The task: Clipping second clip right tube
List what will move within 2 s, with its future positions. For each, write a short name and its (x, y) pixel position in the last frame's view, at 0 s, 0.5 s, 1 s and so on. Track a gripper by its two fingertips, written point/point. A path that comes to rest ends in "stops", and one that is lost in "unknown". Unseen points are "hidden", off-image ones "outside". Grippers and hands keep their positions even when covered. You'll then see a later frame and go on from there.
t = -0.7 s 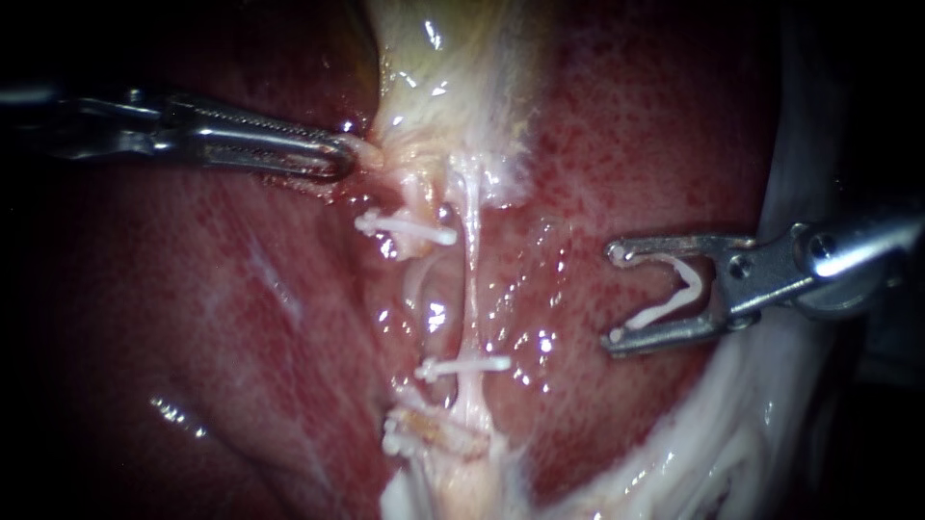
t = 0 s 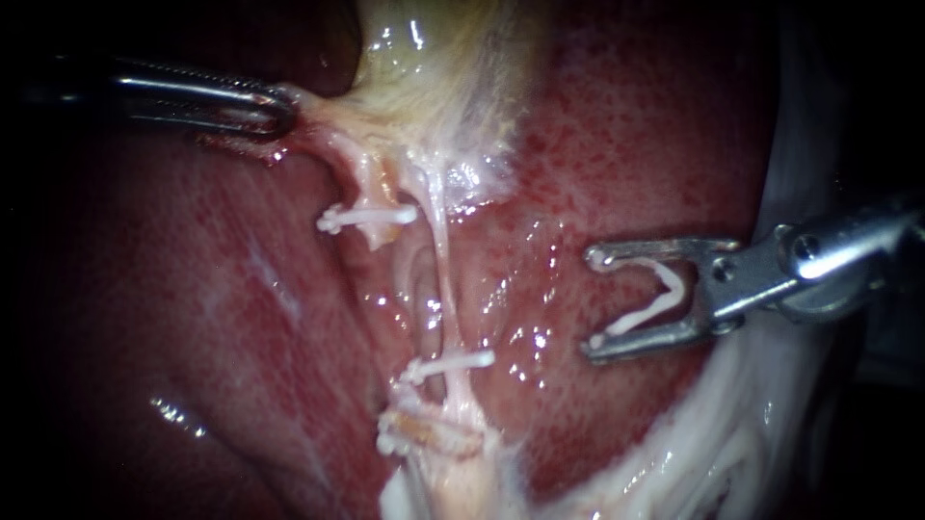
white surgical clip: (646, 296) (543, 303) (475, 315) (456, 332) (449, 347)
right gripper: (587, 256)/(585, 350) (490, 273)/(478, 353) (417, 295)/(420, 361) (395, 323)/(403, 375) (387, 345)/(396, 386)

